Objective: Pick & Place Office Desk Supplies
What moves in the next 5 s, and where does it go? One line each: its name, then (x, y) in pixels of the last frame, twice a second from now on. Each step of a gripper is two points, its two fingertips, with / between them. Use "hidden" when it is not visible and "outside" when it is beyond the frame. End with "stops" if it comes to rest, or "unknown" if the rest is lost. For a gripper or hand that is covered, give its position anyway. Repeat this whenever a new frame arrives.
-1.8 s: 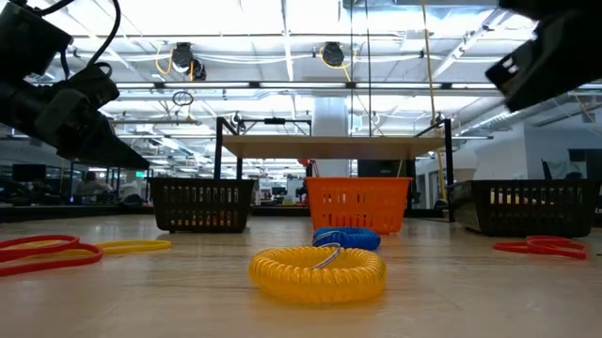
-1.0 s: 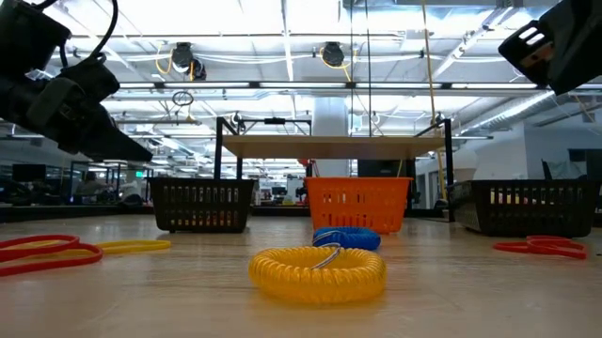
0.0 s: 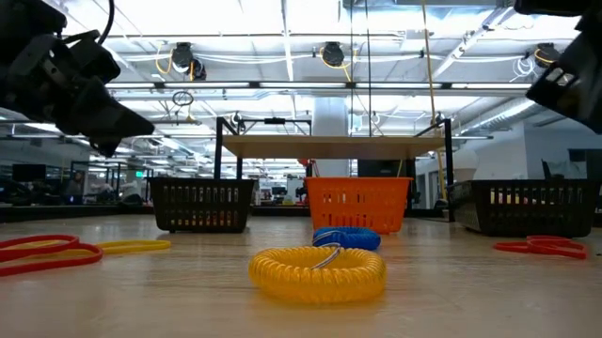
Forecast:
yellow plastic packet: hidden hidden hidden hidden hidden (596, 225) (569, 139) hidden (420, 2) (451, 3) (467, 25)
robot's left gripper: (153, 127)/(152, 125) (143, 134)/(142, 132) (143, 135)/(141, 134) (143, 135)/(142, 134) (142, 139)/(140, 137) (142, 140)/(140, 138) (142, 140)/(140, 138) (142, 140)/(140, 138) (142, 140)/(140, 138) (142, 140)/(140, 139) (146, 146)/(144, 145)
robot's right gripper: (583, 102)/(583, 102) outside outside outside outside outside outside outside outside outside (467, 27)/(464, 32)

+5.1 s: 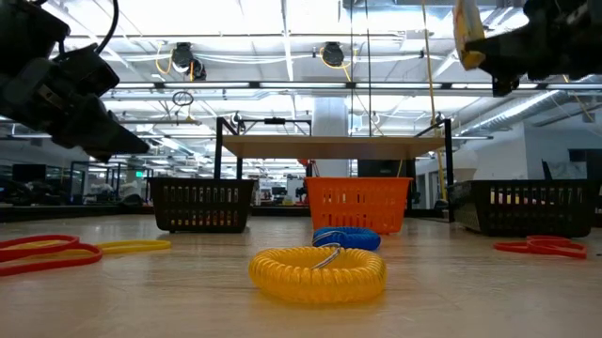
yellow plastic packet: (468, 31) (471, 48) (467, 36) (463, 25) (473, 72) (508, 147) (524, 181) (536, 185) (539, 183) stops
robot's right gripper: (469, 36)/(466, 41) (471, 49)/(468, 54) (471, 49)/(468, 54) (464, 23)/(461, 28) (466, 102)/(465, 105) (527, 151)/(524, 153) (539, 159)/(531, 164) outside/(449, 8) (452, 15)/(452, 15) (471, 43)/(471, 43) (476, 56)/(476, 56)

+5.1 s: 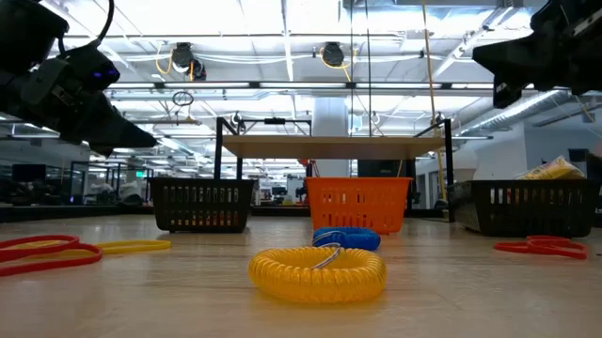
yellow rubber band: (83, 249) (83, 249) (83, 249) (83, 249) (83, 249) (83, 249) (83, 249) (83, 249) (85, 248) (77, 224) (71, 204)
red rubber band: (42, 254) (42, 254) (42, 254) (42, 254) (42, 254) (42, 254) (42, 254) (42, 254) (43, 253) (43, 223) (44, 186)
robot's left gripper: (156, 140)/(155, 139) (163, 130)/(162, 129) (167, 114)/(166, 112) (145, 124)/(145, 124) (81, 144)/(80, 143) (67, 171)/(43, 165) (71, 226)/(37, 223) (75, 238)/(43, 240) (75, 244)/(44, 247) (68, 214)/(65, 214) (103, 4)/(101, 2)
robot's right gripper: (476, 59)/(475, 59) (475, 58)/(475, 58) (476, 51)/(476, 51) stops

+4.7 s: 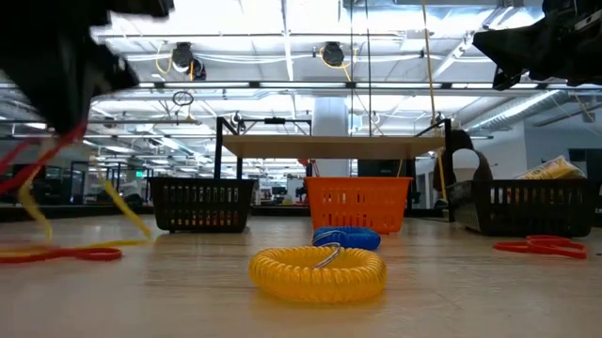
yellow rubber band: (71, 208) (71, 201) (70, 203) (65, 219) (60, 235) (58, 241) (56, 239) (66, 160) (92, 23) (122, 68) (113, 186)
red rubber band: (43, 205) (44, 174) (42, 170) (36, 205) (31, 240) (28, 254) stops
robot's left gripper: (80, 138)/(78, 137) outside (45, 110)/(41, 108) (39, 115)/(29, 112) (74, 145)/(43, 136) (111, 225)/(102, 235) (93, 257)/(90, 259) (108, 65)/(107, 65) outside (100, 0)/(100, 0) (100, 21)/(100, 21)

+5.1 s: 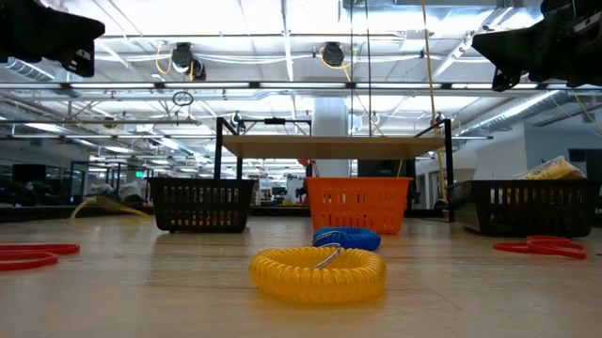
yellow rubber band: (111, 209) (121, 220) (125, 224) (125, 224) (125, 224) (125, 224) (123, 155) (140, 51) (150, 32) (136, 57) (135, 81)
robot's left gripper: (99, 25)/(99, 25) (119, 105)/(119, 105) (106, 188)/(104, 184) (125, 207)/(120, 211) (128, 229)/(125, 233) (130, 234)/(130, 234) (132, 126)/(132, 126) (136, 19)/(136, 19) (153, 9)/(153, 9) (131, 35)/(131, 35) (132, 57)/(132, 57)

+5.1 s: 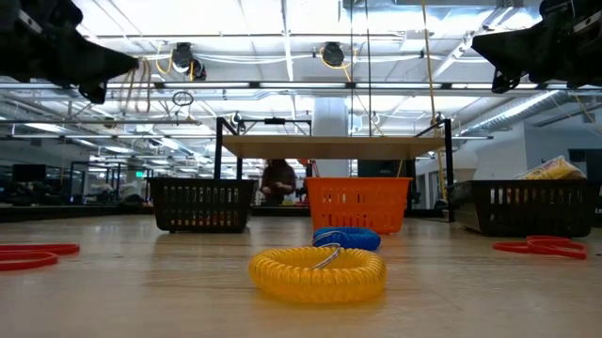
yellow rubber band: (135, 85) (179, 88) (202, 153) (202, 207) (203, 220) stops
robot's left gripper: (136, 62)/(136, 62) (189, 60)/(189, 60) (212, 142)/(212, 142) (211, 183)/(211, 183) (222, 148)/(221, 145) outside (149, 27)/(148, 27) (138, 67)/(138, 67) (138, 88)/(137, 88) (139, 82)/(139, 81) (147, 40)/(147, 40)

